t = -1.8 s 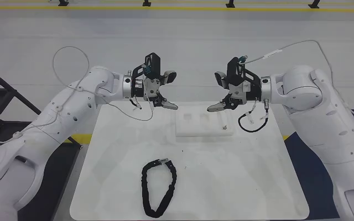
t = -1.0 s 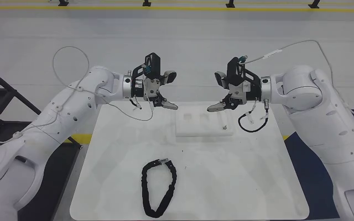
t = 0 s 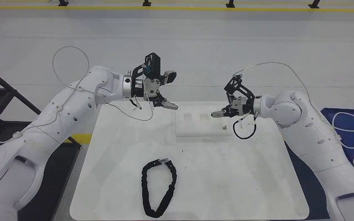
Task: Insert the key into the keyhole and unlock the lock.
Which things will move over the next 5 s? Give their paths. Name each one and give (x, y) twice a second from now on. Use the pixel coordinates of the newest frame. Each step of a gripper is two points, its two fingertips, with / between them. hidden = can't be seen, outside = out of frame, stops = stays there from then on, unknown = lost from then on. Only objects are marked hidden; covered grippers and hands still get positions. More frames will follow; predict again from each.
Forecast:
small metal key: (225, 127) (225, 127) (225, 127) (225, 127) (225, 127) (225, 127) (225, 127) (225, 127) (224, 125) (220, 122) (215, 120)
robot's right gripper: (211, 116)/(225, 98) (211, 118)/(228, 110) (210, 121)/(230, 121) (210, 121)/(230, 121) (209, 122)/(232, 123) (207, 127)/(231, 126) (214, 127)/(226, 128) (218, 129)/(225, 130) (223, 127)/(223, 127) (219, 122)/(220, 122) (214, 119)/(215, 119)

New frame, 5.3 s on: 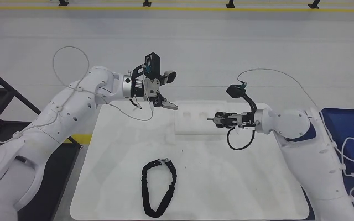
robot's left gripper: (176, 75)/(177, 110) (176, 75)/(177, 110) (176, 75)/(177, 110) (175, 76)/(178, 111) (172, 100)/(171, 135) (165, 130)/(161, 161) (163, 146)/(159, 176) (164, 145)/(160, 175) (160, 149)/(158, 180) (160, 148)/(159, 178) (163, 161)/(163, 164)

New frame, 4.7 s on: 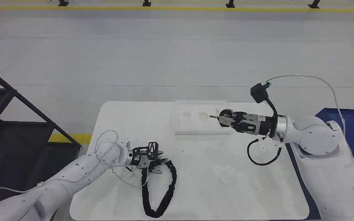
small metal key: (216, 117) (216, 117) (211, 126) (207, 134) (205, 138) (204, 139) (199, 141) (197, 140) (196, 140) (194, 140) (192, 138)
black sleeved chain lock: (159, 187) (159, 187) (162, 180) (166, 168) (169, 157) (170, 155) (176, 155) (178, 154) (179, 153) stops
robot's left gripper: (162, 151)/(161, 175) (165, 160)/(165, 161) (168, 155)/(168, 156) (171, 151)/(171, 152) (175, 142)/(175, 144) (175, 141)/(175, 143) (181, 140)/(181, 142) (186, 139)/(186, 141) (186, 138)/(186, 140) (187, 139)/(187, 141) (186, 137)/(186, 138)
robot's right gripper: (217, 118)/(217, 118) (217, 118)/(217, 118) (215, 120)/(215, 120) (208, 136)/(208, 136) (206, 138)/(206, 138) (205, 139)/(205, 139) (200, 141)/(200, 141) (195, 143)/(196, 143) (195, 140)/(195, 140) (194, 140)/(195, 140) (192, 138)/(192, 138)

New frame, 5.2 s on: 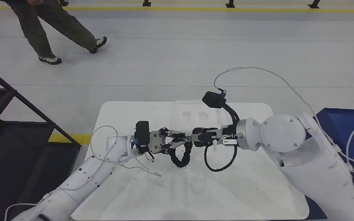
small metal key: (191, 138) (190, 138) (189, 131) (189, 127) hidden hidden hidden hidden (191, 138) stops
black sleeved chain lock: (180, 150) (180, 151) (177, 147) (175, 145) (176, 147) (176, 149) (177, 152) (178, 152) (178, 153) stops
robot's left gripper: (186, 136)/(186, 138) (186, 137)/(187, 139) (181, 134)/(182, 135) (180, 130)/(180, 131) (181, 132)/(181, 133) (183, 135)/(183, 136) (185, 136)/(185, 138) (185, 137)/(185, 138) (186, 141)/(186, 143) stops
robot's right gripper: (190, 137)/(190, 137) (189, 138)/(190, 138) (182, 147)/(204, 129) (190, 162)/(203, 126) (191, 160)/(205, 123) (185, 167)/(195, 126) (183, 168)/(192, 127) (186, 166)/(194, 124) (195, 157)/(197, 122) (194, 145)/(194, 133) (189, 140)/(189, 139)

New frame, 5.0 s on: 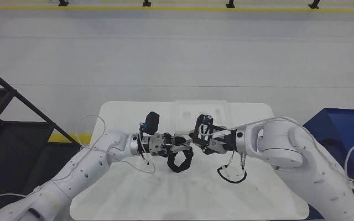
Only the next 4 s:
small metal key: (191, 140) (191, 142) (190, 146) (191, 154) (192, 160) stops
black sleeved chain lock: (180, 155) (186, 161) (184, 161) stops
robot's left gripper: (187, 143)/(187, 145) (187, 144)/(187, 145) (181, 147)/(181, 148) (181, 155)/(181, 156) (180, 136)/(182, 159) (173, 94)/(176, 127) (170, 73)/(174, 105) stops
robot's right gripper: (189, 140)/(189, 139) (191, 139)/(192, 138) (192, 151)/(205, 126) (193, 155)/(207, 127) (196, 153)/(207, 125) (205, 129)/(214, 98) (215, 104)/(222, 73) stops

